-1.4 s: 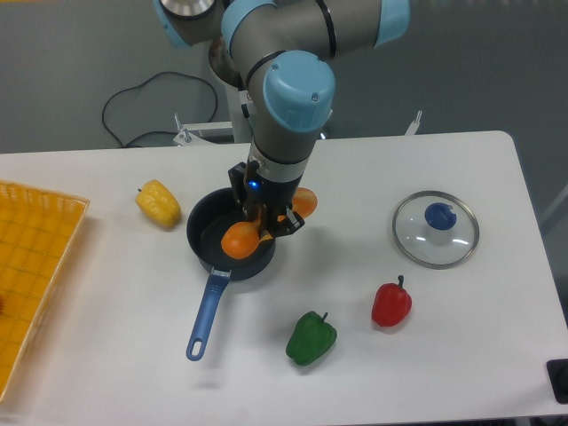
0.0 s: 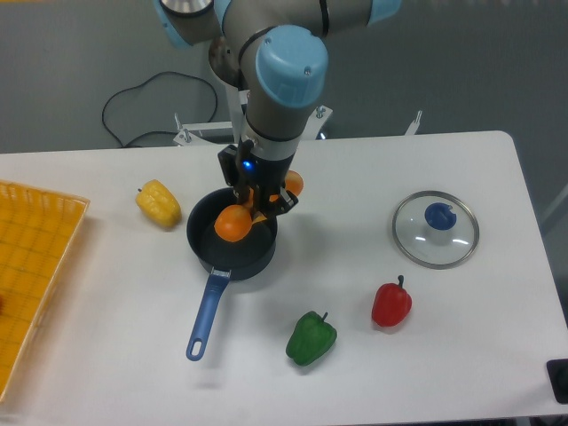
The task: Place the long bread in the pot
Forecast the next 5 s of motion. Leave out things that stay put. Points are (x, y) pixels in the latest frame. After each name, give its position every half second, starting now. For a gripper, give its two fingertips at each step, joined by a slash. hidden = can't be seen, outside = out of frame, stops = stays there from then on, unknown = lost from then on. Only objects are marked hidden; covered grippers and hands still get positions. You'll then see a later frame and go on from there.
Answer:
long orange bread: (259, 205) (235, 212) (220, 220) (214, 227) (209, 234) (207, 237) stops
gripper: (256, 217)/(242, 205) (234, 218)/(218, 206) (214, 236)/(197, 225) (204, 240)/(188, 228) (201, 251)/(185, 239) stops

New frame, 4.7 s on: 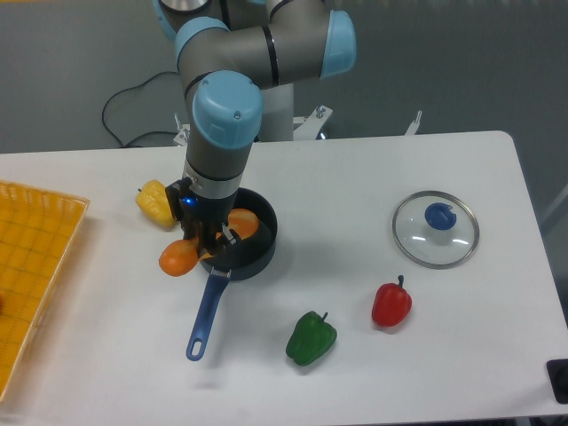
gripper: (202, 254)/(188, 240) (202, 255)/(188, 241) (202, 257)/(189, 242) (203, 256)/(191, 241) (204, 254)/(191, 239) (203, 253)/(190, 238) (202, 250)/(189, 235) (199, 248)/(186, 232) (209, 258)/(179, 220) (212, 258)/(181, 220) (224, 267)/(191, 229)

